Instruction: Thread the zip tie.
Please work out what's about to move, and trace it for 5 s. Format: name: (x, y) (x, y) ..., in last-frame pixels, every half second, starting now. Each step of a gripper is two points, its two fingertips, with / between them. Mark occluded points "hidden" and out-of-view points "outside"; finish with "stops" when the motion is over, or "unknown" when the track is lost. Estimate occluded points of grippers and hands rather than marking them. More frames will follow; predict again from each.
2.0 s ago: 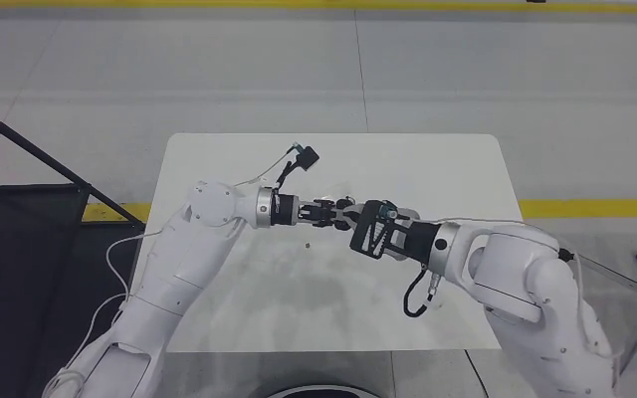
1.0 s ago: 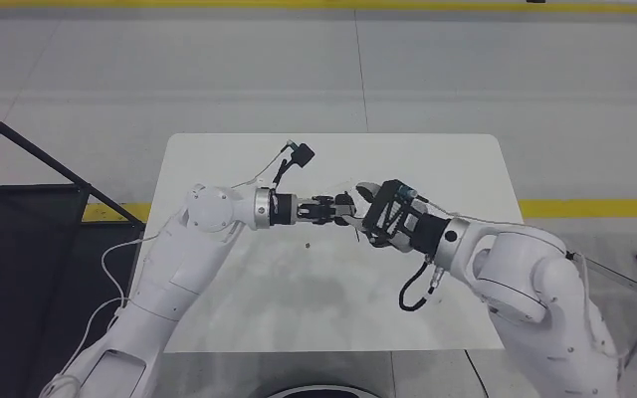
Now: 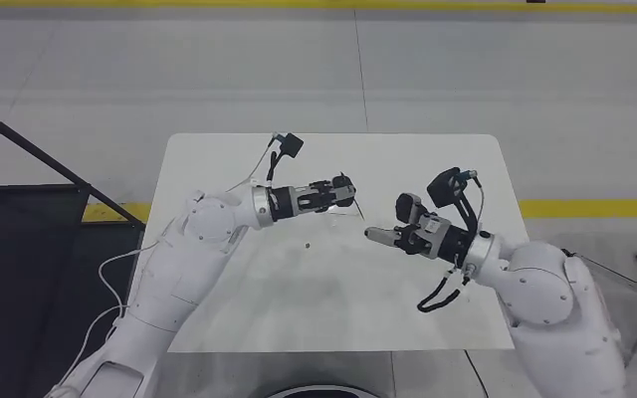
black zip tie: (351, 196) (351, 196) (351, 196) (351, 196) (351, 197) (354, 192) (362, 186) (366, 204) (357, 220) (351, 225) (351, 225)
robot's left gripper: (356, 188)/(357, 188) (357, 190)/(357, 191) (356, 190)/(357, 190) (357, 190)/(357, 191) (357, 191)/(357, 191) (356, 191)/(357, 192) (323, 181)/(326, 190) (315, 183)/(304, 179) (334, 200)/(311, 185) (345, 208)/(333, 196) (347, 206)/(340, 198)
robot's right gripper: (366, 234)/(400, 201) (350, 215)/(369, 204) (356, 205)/(356, 204) (357, 204)/(357, 204) (352, 208)/(359, 204) (356, 204)/(357, 204) (368, 200)/(368, 200) (374, 223)/(374, 222) (365, 237)/(364, 237) stops

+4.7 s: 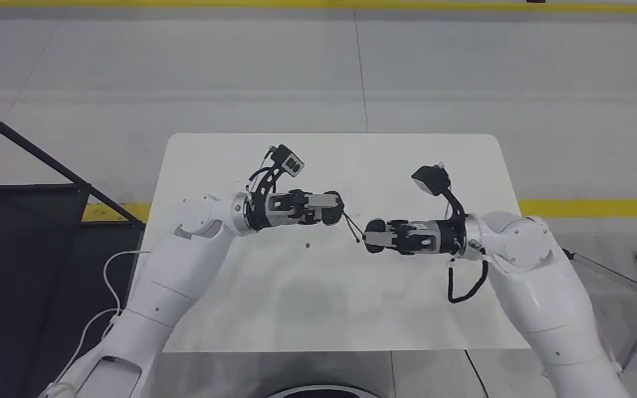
black zip tie: (351, 225) (351, 226) (354, 224) (356, 222) (357, 220) (357, 212) (363, 210) (364, 207) (359, 200) (352, 191) (348, 187)
robot's left gripper: (345, 206)/(336, 197) (347, 204)/(342, 199) (348, 204)/(342, 199) (347, 204)/(345, 202) (342, 200)/(342, 200) (330, 195)/(330, 195) (323, 193)/(323, 193) (322, 193)/(322, 192) (316, 184)/(306, 172) (268, 184)/(264, 163) (254, 186)/(247, 162)
robot's right gripper: (362, 236)/(362, 236) (362, 239)/(362, 239) (364, 236)/(364, 236) (365, 237)/(365, 236) (371, 232)/(371, 232) (390, 229)/(390, 229) (405, 223)/(405, 223) (407, 222)/(407, 222) (383, 217)/(382, 217) (360, 193)/(361, 193) (359, 194)/(360, 193)

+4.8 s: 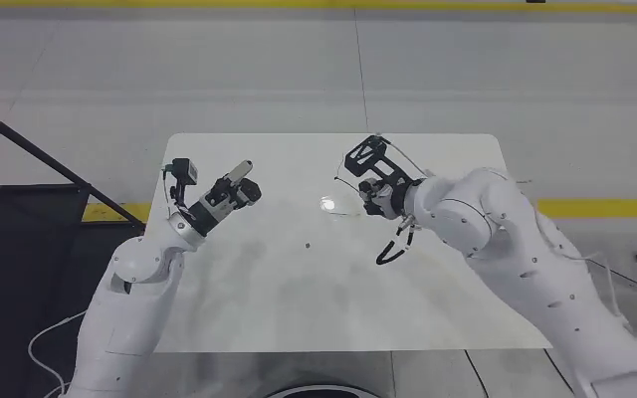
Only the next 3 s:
black zip tie: (348, 185) (347, 191) hidden hidden hidden hidden (340, 216)
robot's right gripper: (359, 194)/(360, 193) (359, 198)/(359, 198) (358, 210)/(358, 210) (352, 215)/(353, 214) (342, 220)/(349, 209) (341, 218)/(352, 203) (341, 198)/(364, 179)

